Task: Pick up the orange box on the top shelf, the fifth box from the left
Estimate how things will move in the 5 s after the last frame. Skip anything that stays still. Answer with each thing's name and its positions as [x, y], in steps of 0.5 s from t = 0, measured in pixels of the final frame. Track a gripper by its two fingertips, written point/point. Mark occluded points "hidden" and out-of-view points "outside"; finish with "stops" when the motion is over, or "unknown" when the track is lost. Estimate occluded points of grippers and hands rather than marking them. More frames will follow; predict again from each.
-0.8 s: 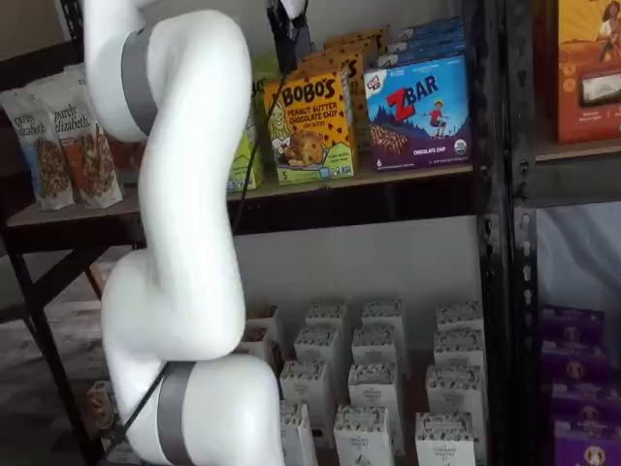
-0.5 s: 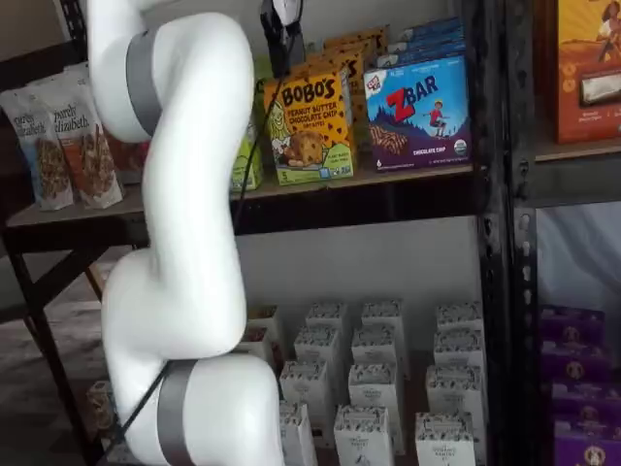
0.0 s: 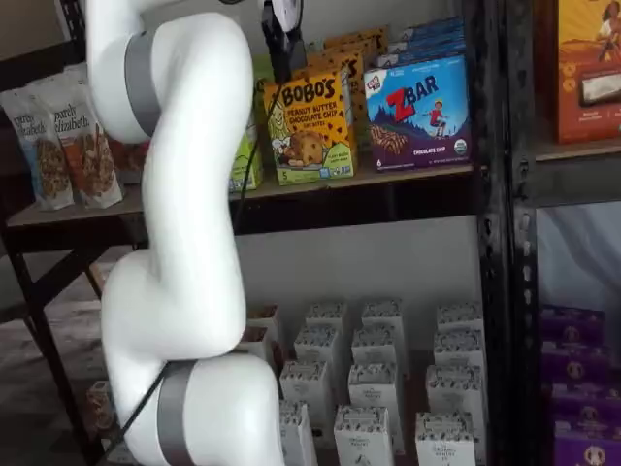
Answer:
gripper: [285, 78]/[300, 66] [295, 86]/[309, 73] [299, 93]/[313, 83] [292, 97]/[306, 87] [295, 103]/[309, 86] [303, 107]/[315, 88] [308, 107]/[318, 94] [307, 107]/[316, 94] [306, 107]/[314, 97] stops

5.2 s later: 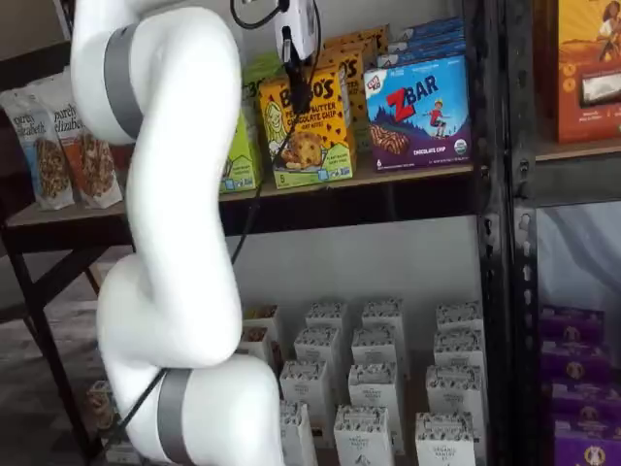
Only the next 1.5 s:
orange Bobo's peanut butter chocolate chip box: [308, 126] [293, 120] [279, 109] [268, 108]
gripper: [304, 106]/[310, 100] [291, 100]/[298, 94] [275, 86]/[283, 80] [263, 82]/[272, 75]

